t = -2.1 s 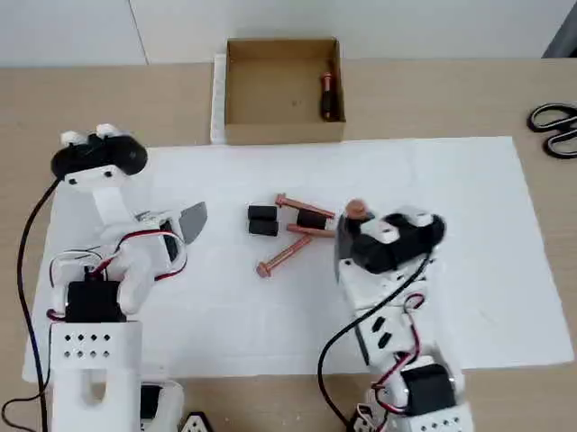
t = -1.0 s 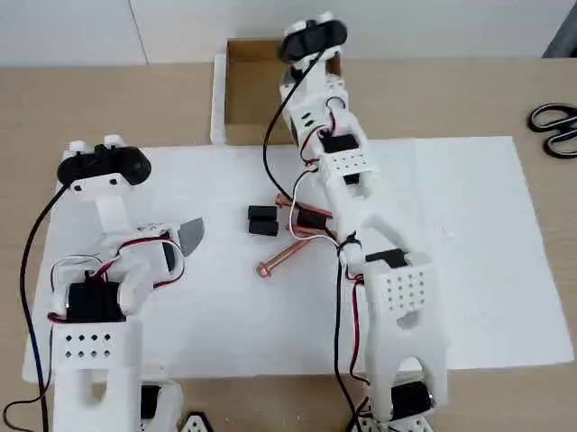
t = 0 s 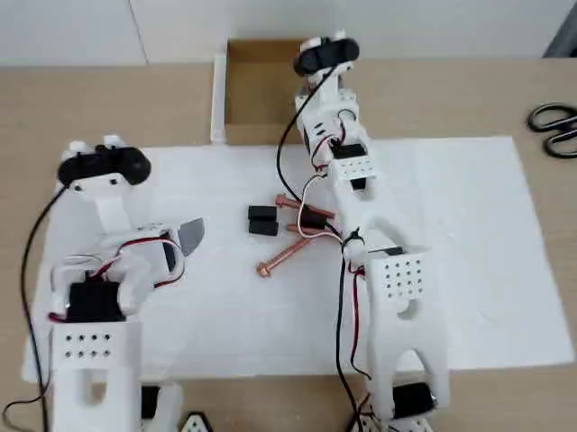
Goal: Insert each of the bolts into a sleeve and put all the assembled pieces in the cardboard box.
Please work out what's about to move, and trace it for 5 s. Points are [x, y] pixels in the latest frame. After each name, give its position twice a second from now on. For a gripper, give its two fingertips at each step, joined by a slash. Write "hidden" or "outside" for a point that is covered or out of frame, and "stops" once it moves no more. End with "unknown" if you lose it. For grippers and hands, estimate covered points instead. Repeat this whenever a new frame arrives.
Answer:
left gripper: [148, 227]/[202, 219] [149, 229]/[202, 222] [153, 237]/[203, 225] [157, 241]/[204, 221] [158, 237]/[203, 216] [159, 233]/[203, 212] stops
right gripper: [302, 97]/[326, 98] [309, 95]/[335, 96] [299, 127]/[326, 121] [273, 177]/[299, 164] [270, 200]/[292, 182] [266, 223]/[286, 201] [264, 230]/[283, 208] [253, 240]/[268, 217] [257, 241]/[267, 220] [261, 239]/[270, 223] [308, 227]/[320, 216]

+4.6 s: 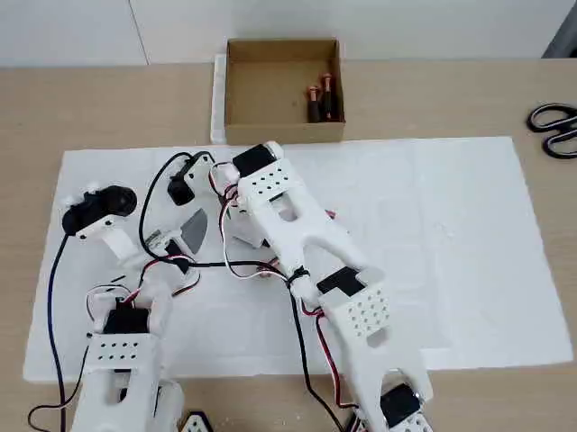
black sleeve: hidden hidden [386, 211] [385, 224] [384, 230] [382, 231] [383, 230] [394, 216] [427, 202] [469, 224] [490, 244]
left gripper: [159, 231]/[203, 210] [156, 230]/[200, 208] [154, 229]/[197, 207] [154, 229]/[197, 207] [154, 229]/[197, 207] [154, 229]/[197, 207] [154, 229]/[197, 207] [154, 229]/[198, 209] [162, 233]/[209, 221] [198, 240]/[248, 248] [220, 233]/[268, 246]
right gripper: [261, 239]/[270, 224] [320, 224]/[332, 214] [378, 209]/[394, 203] [377, 221]/[393, 216] [376, 227]/[392, 222] [374, 227]/[390, 223] [375, 226]/[391, 222] [386, 212]/[402, 209] [418, 196]/[438, 196] [460, 215]/[479, 219] [481, 234]/[501, 240]

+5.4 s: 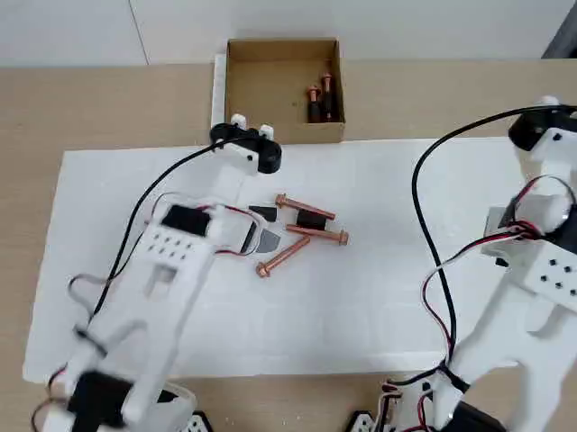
black sleeve: [503, 259] [503, 259] [503, 259] [503, 259] [503, 259] [503, 259] [503, 259] [500, 261] [497, 263] [496, 262] [490, 258]
copper bolt: [283, 257] [280, 252] [277, 246] [271, 241] [264, 237] [266, 241] [252, 240] stops
copper bolt: [305, 207] [305, 207] [305, 206] [308, 201] [311, 193] stops
left gripper: [234, 225]/[279, 239] [248, 229]/[283, 251] [250, 228]/[279, 253] [252, 227]/[275, 251] [249, 225]/[271, 251] [247, 220]/[259, 259] [235, 215]/[236, 254] [237, 214]/[234, 252] [243, 214]/[239, 251] [242, 213]/[244, 243] [224, 209]/[243, 211]
right gripper: [495, 249]/[514, 257] [495, 249]/[514, 257] [495, 249]/[514, 257] [495, 249]/[514, 257] [495, 249]/[514, 257] [495, 249]/[514, 257] [495, 249]/[514, 257] [491, 251]/[511, 258] [488, 253]/[508, 260] [487, 252]/[507, 259] [481, 249]/[501, 255]

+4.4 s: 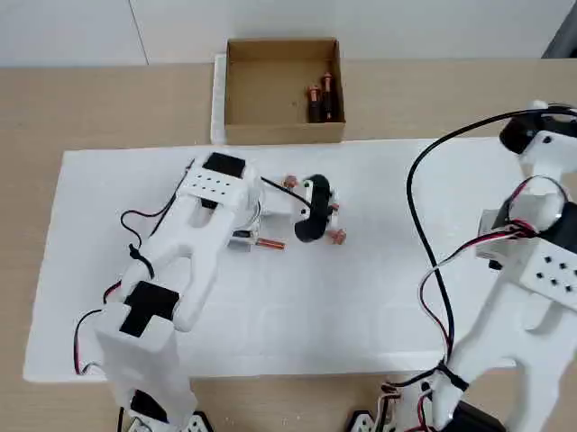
black sleeve: [497, 263] [491, 259] [486, 255] stops
copper bolt: [253, 240] [253, 240] [253, 240] [252, 240] [252, 240] [253, 240] [253, 240] [252, 242] [238, 249] [207, 239] [205, 239]
left gripper: [245, 213]/[244, 249] [227, 210]/[243, 217] [209, 206]/[242, 185] [214, 219]/[247, 192] [226, 237]/[253, 209] [234, 251]/[258, 224] [232, 249]/[252, 228] [229, 248]/[246, 232] [222, 242]/[238, 235] [203, 226]/[218, 229] [202, 225]/[216, 229]
right gripper: [488, 253]/[508, 260] [482, 250]/[502, 256] [477, 246]/[497, 252] stops

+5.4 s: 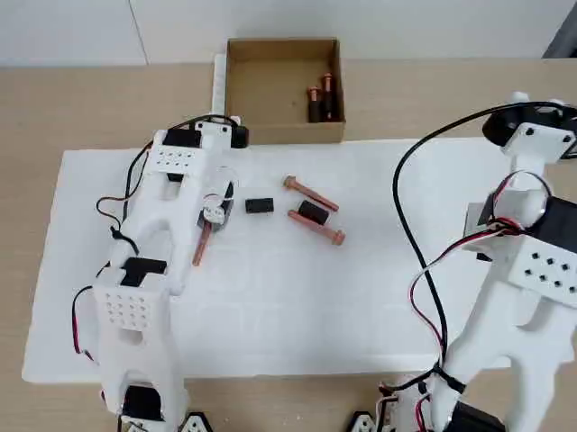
black sleeve: [485, 255] [485, 255] [480, 252] [478, 252] [477, 251] [476, 251] hidden [414, 239] [375, 234] hidden hidden
copper bolt: [204, 239] [200, 210] [203, 218] [203, 218] [203, 218] [203, 218] [191, 192] [178, 193] [216, 192] [238, 162] [278, 167]
left gripper: [200, 225]/[215, 229] [196, 200]/[210, 203] [197, 210]/[212, 213] [198, 208]/[212, 212] [198, 207]/[212, 211] [198, 205]/[213, 210] [187, 175]/[201, 179] [173, 175]/[189, 178] [209, 172]/[226, 175] [230, 151]/[251, 152] [269, 157]/[289, 157]
right gripper: [476, 246]/[496, 251] [476, 246]/[496, 251] [471, 244]/[490, 248] [469, 244]/[489, 248] [468, 243]/[488, 248] [467, 243]/[487, 247] [447, 237]/[469, 239] [403, 237]/[426, 234] [364, 231]/[386, 228] [331, 218]/[352, 213] [296, 226]/[316, 219]

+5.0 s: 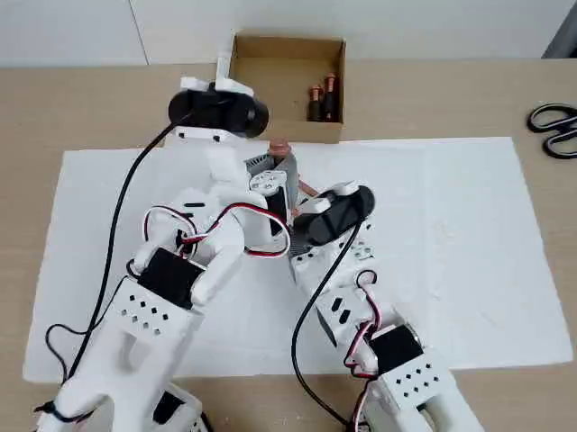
copper bolt: [278, 167] [278, 173] [279, 178] [283, 185] [288, 200] [290, 211] [291, 218] [297, 224] hidden hidden [334, 105]
left gripper: [269, 157]/[289, 157] [270, 162]/[290, 162] [271, 168]/[291, 168] [275, 176]/[295, 177] [279, 191]/[298, 193] [280, 201]/[300, 204] [281, 210]/[301, 213] [277, 217]/[305, 221] [247, 200]/[297, 205] [168, 201]/[215, 193] [148, 226]/[192, 214]
right gripper: [296, 226]/[316, 219] [293, 227]/[313, 220] [291, 228]/[311, 221] [289, 229]/[309, 221] [289, 229]/[309, 221] [289, 229]/[309, 221] [289, 229]/[309, 221] [292, 227]/[312, 220] [290, 229]/[310, 221] [332, 221]/[352, 217] [325, 128]/[346, 125]

